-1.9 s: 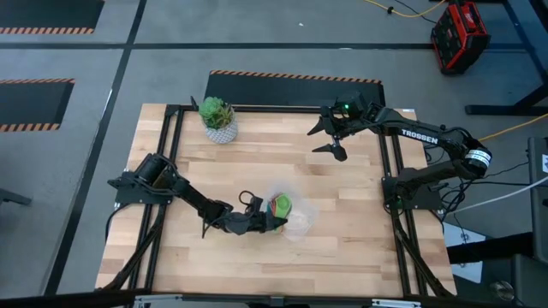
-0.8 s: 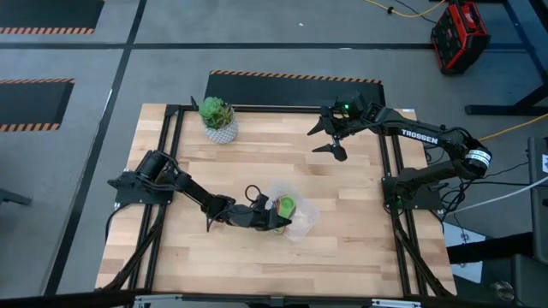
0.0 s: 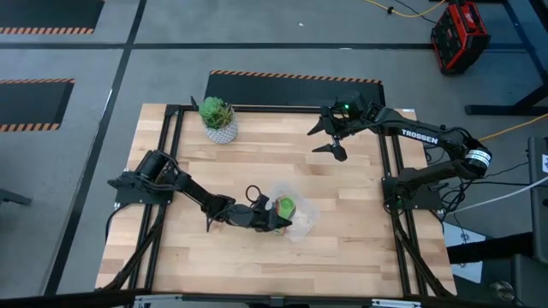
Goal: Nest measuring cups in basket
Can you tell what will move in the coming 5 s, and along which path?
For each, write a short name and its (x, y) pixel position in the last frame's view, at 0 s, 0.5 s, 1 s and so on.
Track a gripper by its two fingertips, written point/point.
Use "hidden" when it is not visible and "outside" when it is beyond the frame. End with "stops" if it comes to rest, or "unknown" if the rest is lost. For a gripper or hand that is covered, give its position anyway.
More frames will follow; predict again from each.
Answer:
nested colorful measuring cups: (283, 216) (280, 215) (280, 215) (279, 215) (277, 217) (277, 219) (278, 219) (277, 218) stops
robot's left gripper: (288, 225)/(292, 224) (287, 226)/(291, 224) (287, 225)/(291, 223) (283, 226)/(288, 224) (279, 231)/(284, 228) (279, 232)/(284, 229) (277, 239)/(283, 237) (275, 239)/(281, 236) (272, 236)/(278, 234) (270, 240)/(276, 237) (266, 250)/(272, 248)

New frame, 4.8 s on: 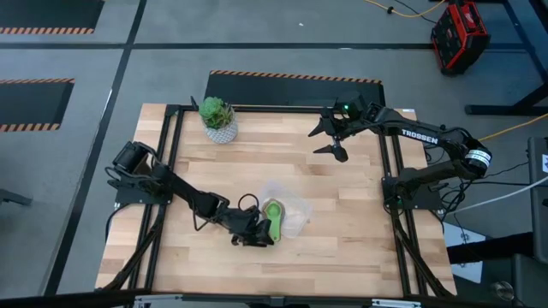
robot's left gripper: (268, 245)/(274, 243) (276, 227)/(278, 229) (288, 147)/(289, 155) (266, 128)/(266, 139) (232, 138)/(232, 150) (224, 153)/(224, 164) (221, 161)/(220, 172) stops
robot's right gripper: (313, 152)/(309, 137) (313, 152)/(309, 137) (313, 152)/(308, 136) (313, 152)/(308, 136) (313, 152)/(308, 137) (313, 152)/(308, 136) (313, 152)/(308, 136) (312, 152)/(308, 136) (313, 142)/(311, 131) (338, 136)/(338, 132) (356, 147)/(356, 146)

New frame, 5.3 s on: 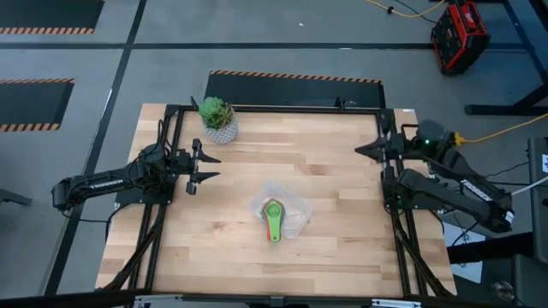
robot's right gripper: (354, 149)/(354, 149) (354, 152)/(354, 152) (360, 156)/(360, 156) (353, 159)/(353, 159) (348, 162)/(348, 161) stops

